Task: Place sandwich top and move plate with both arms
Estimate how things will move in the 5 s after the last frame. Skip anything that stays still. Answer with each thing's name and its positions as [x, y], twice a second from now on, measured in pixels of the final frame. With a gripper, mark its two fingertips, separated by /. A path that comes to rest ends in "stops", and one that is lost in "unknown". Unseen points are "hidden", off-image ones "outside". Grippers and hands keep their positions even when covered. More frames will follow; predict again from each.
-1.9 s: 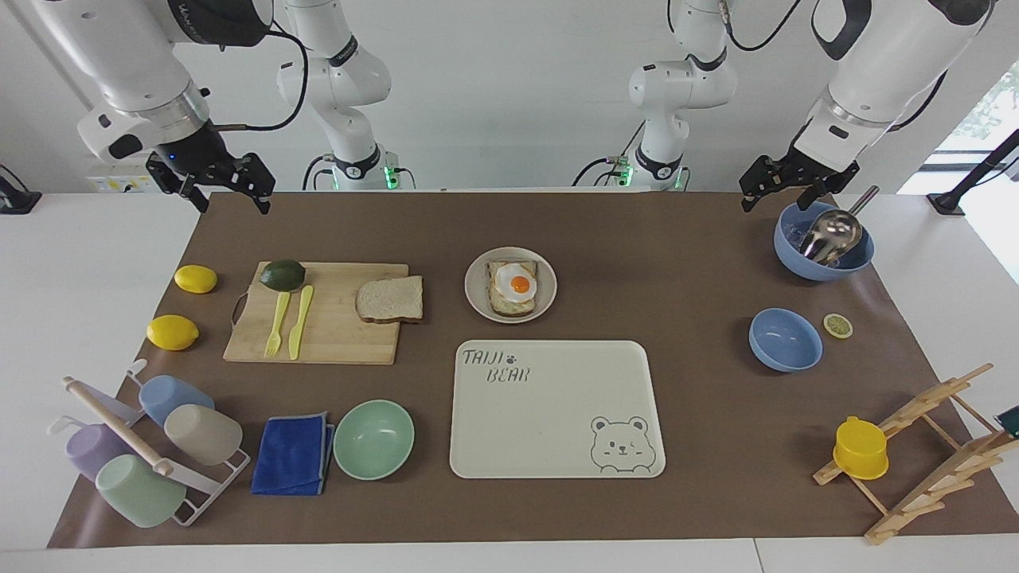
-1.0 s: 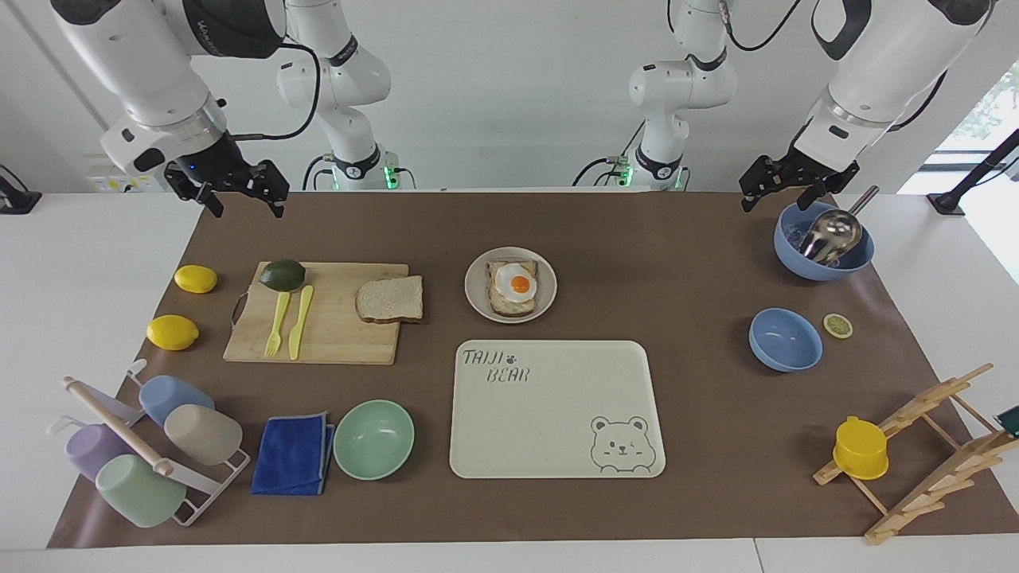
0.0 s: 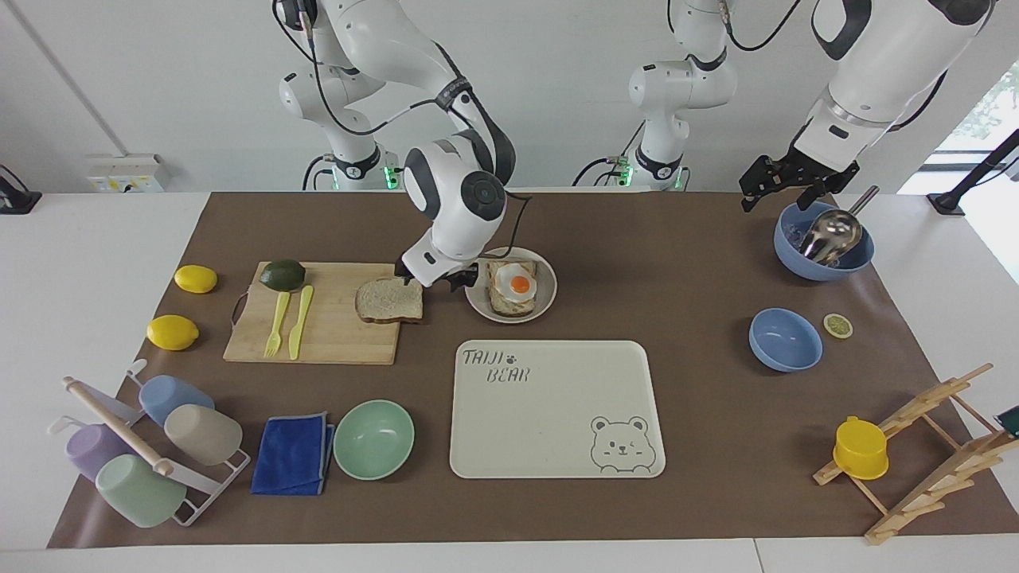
plain bread slice: [390, 299] [390, 299] [390, 299] [390, 299] [416, 292] [485, 279] [508, 286] stops
robot's left gripper: [749, 207]/[801, 205] [749, 207]/[801, 205] [749, 207]/[801, 205] [749, 207]/[801, 205] [749, 207]/[801, 205] [749, 207]/[801, 205] [749, 207]/[801, 205] [749, 207]/[801, 205] [749, 207]/[801, 205] [725, 209]/[776, 209] [617, 235]/[663, 234]
robot's right gripper: [407, 282]/[450, 289] [397, 293]/[436, 298] [396, 290]/[428, 294] [401, 288]/[421, 290] [432, 274]/[437, 274] [496, 255]/[500, 255] [523, 265]/[526, 265] [525, 257]/[546, 257] [449, 234]/[499, 236] [279, 211]/[335, 217] [222, 209]/[279, 212]

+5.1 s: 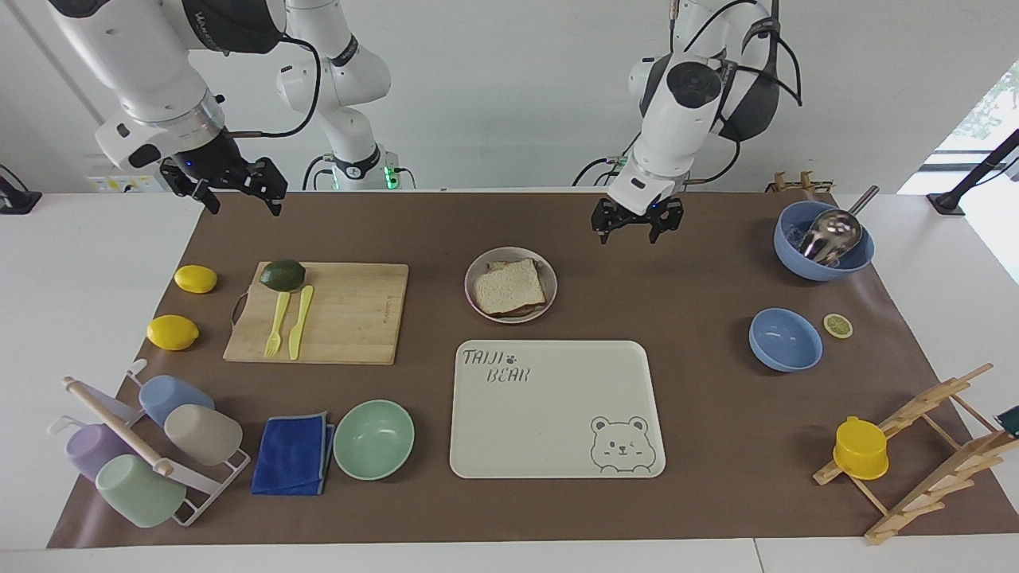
plain bread slice: [509, 286] [509, 286] [509, 286] [509, 286] [509, 286] [509, 286] [508, 286] [510, 294] [530, 310] [542, 345] [541, 390]
round beige plate: [511, 285] [511, 285] [511, 285] [511, 285] [511, 285] [511, 285] [510, 284] [513, 290] [531, 305] [542, 340] [541, 384]
bread slice with fried egg: [513, 286] [513, 286] [513, 286] [513, 286] [513, 286] [513, 286] [512, 286] [515, 293] [533, 308] [543, 342] [541, 386]
robot's left gripper: [605, 240]/[650, 239] [565, 277]/[605, 277] [549, 277]/[586, 277] [544, 281]/[572, 281] [544, 280]/[564, 280] [545, 279]/[558, 279] [550, 279]/[551, 279] [552, 282]/[554, 282] [577, 290]/[579, 289] [596, 324]/[597, 324] [586, 371]/[587, 371]
robot's right gripper: [219, 209]/[276, 211] [202, 207]/[258, 209] [185, 207]/[241, 207] [193, 209]/[251, 207] stops

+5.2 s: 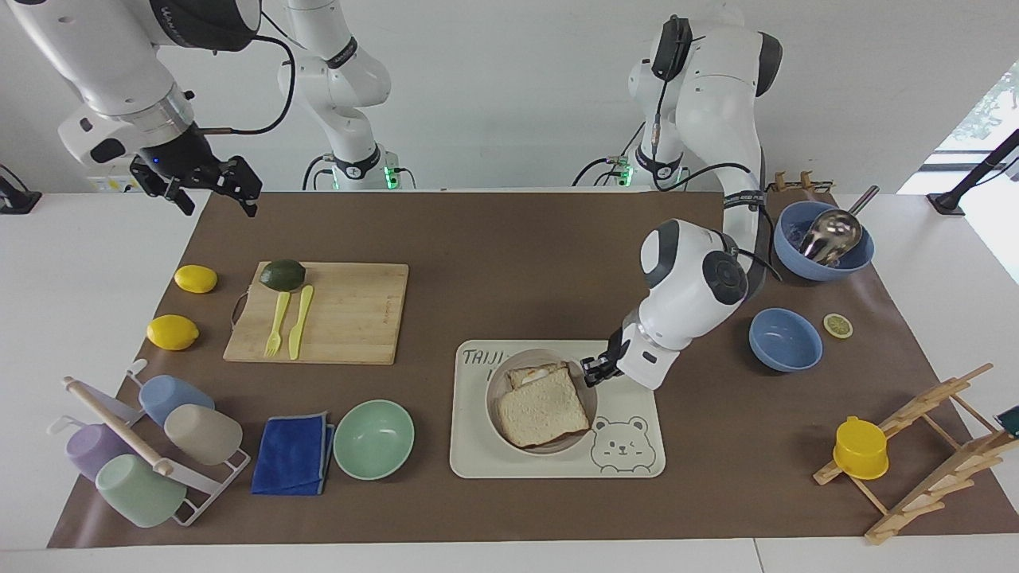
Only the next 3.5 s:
plain bread slice: [541, 407] [561, 418] stops
round beige plate: [541, 401] [558, 410] stops
bread slice with fried egg: [541, 403] [558, 412] stops
robot's left gripper: [591, 383]/[592, 382] [608, 390]/[609, 390] [605, 390]/[613, 388] [636, 373]/[674, 364] [683, 321]/[729, 313] [711, 235]/[764, 229] [727, 196]/[780, 193] [721, 187]/[775, 185]

